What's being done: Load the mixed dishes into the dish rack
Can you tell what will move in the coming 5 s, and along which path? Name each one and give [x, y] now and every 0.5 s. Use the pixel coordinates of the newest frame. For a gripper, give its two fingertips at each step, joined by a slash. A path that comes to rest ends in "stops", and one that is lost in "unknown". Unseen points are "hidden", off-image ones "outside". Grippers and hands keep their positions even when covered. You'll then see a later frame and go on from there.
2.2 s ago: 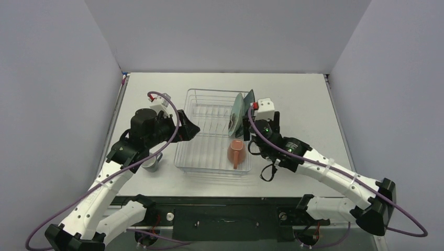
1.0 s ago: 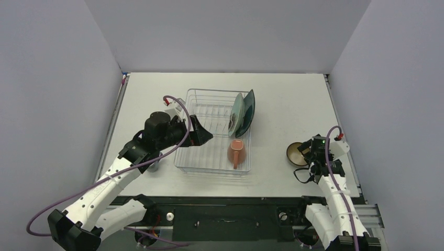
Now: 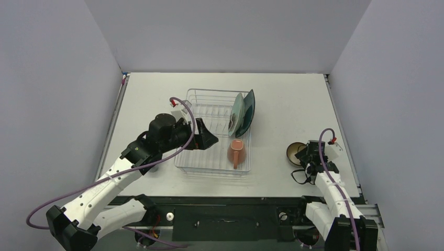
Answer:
dark bowl with tan interior: [298, 154] [296, 154] [285, 149] [265, 140] [243, 134] [236, 134] [235, 134] [234, 134] [233, 135] [228, 137] [214, 137]
robot's left gripper: [200, 138]/[217, 139] [200, 136]/[217, 137] [203, 138]/[220, 138] [212, 137]/[227, 137] [221, 132]/[231, 132] [224, 136]/[235, 136] [224, 136]/[235, 137] [223, 135]/[236, 136] [223, 135]/[233, 136] [218, 137]/[229, 138] [204, 137]/[218, 140]
robot's right gripper: [301, 156]/[310, 168] [303, 161]/[305, 164] [298, 156]/[300, 158] [277, 133]/[278, 134] [243, 133]/[244, 134] [235, 132]/[236, 133] [234, 134]/[234, 135] [233, 133]/[234, 134] [233, 133]/[234, 134] [230, 132]/[236, 134] [237, 133]/[246, 136]

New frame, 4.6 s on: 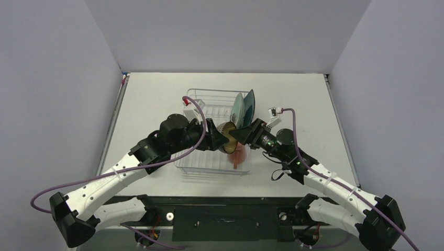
dark bowl with tan interior: [227, 137] [214, 137] hidden hidden hidden [203, 141] stops
robot's left gripper: [216, 138]/[228, 139] [200, 135]/[214, 139] [191, 136]/[205, 141] [189, 136]/[201, 143] [190, 134]/[202, 141] [191, 134]/[202, 142] [192, 135]/[209, 146] [195, 133]/[213, 143] [159, 122]/[182, 121] [140, 149]/[157, 136] [147, 160]/[158, 147]
robot's right gripper: [230, 132]/[236, 134] [245, 130]/[254, 133] [256, 131]/[266, 135] [259, 132]/[269, 136] stops

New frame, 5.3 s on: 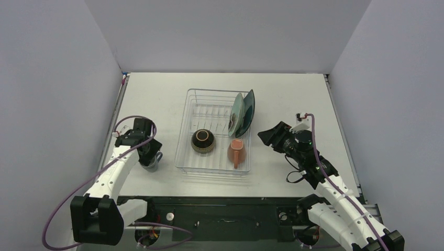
blue-grey mug: [151, 162] [149, 163] [147, 164] [146, 164] [146, 155] [170, 122] [217, 129] [225, 132] [228, 137] stops
robot's left gripper: [150, 160]/[157, 151] [150, 160]/[155, 152] [143, 162]/[151, 148] [144, 161]/[147, 156] [146, 152]/[147, 151] [166, 118]/[167, 117] [211, 126]/[212, 126] [221, 132]/[221, 133] [223, 138]/[223, 139] stops
robot's right gripper: [259, 133]/[268, 137] [259, 134]/[268, 138] [259, 134]/[268, 138] [259, 135]/[267, 139] [258, 135]/[267, 139] [253, 136]/[261, 139] [235, 139]/[243, 137] [230, 143]/[232, 137] [231, 140]/[232, 135] [228, 139]/[228, 134] [228, 138]/[228, 134]

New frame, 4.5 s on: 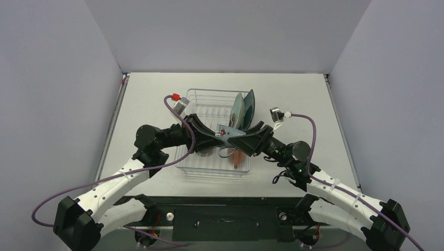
blue-grey mug: [230, 138] [230, 138] [230, 137] [231, 135] [230, 137] [217, 143] hidden hidden hidden hidden hidden
robot's left gripper: [225, 140]/[225, 141] [226, 139]/[225, 140] [223, 130]/[224, 136] [204, 121]/[210, 129] [179, 117]/[196, 121] [171, 122]/[190, 123] [168, 123]/[187, 124] [167, 124]/[186, 125] [168, 125]/[187, 126] stops
robot's right gripper: [228, 139]/[228, 134] [229, 138]/[228, 134] [229, 136]/[229, 134] [231, 133]/[233, 134] [229, 134]/[237, 136] [212, 140]/[227, 140] [209, 149]/[224, 146] [207, 153]/[222, 148] [209, 157]/[222, 152] stops

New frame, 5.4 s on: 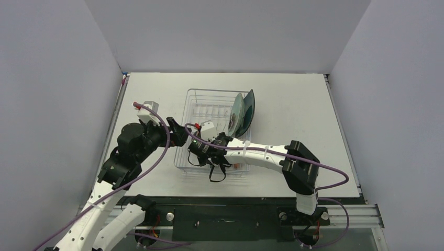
robot's right gripper: [206, 159]/[224, 152] [208, 149]/[228, 142] [209, 146]/[229, 140] [208, 156]/[225, 149] [211, 155]/[225, 150] [209, 155]/[221, 151] [207, 156]/[219, 151] [205, 156]/[222, 150] [205, 153]/[223, 147] [208, 154]/[220, 149] [205, 152]/[216, 148]

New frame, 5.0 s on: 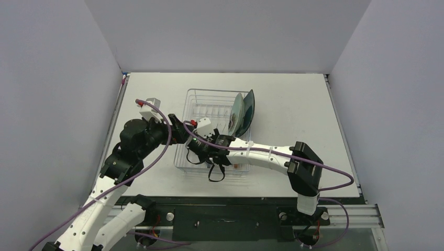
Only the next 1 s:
robot's right gripper: [205, 152]/[216, 148] [201, 155]/[218, 148] [208, 138]/[228, 132]

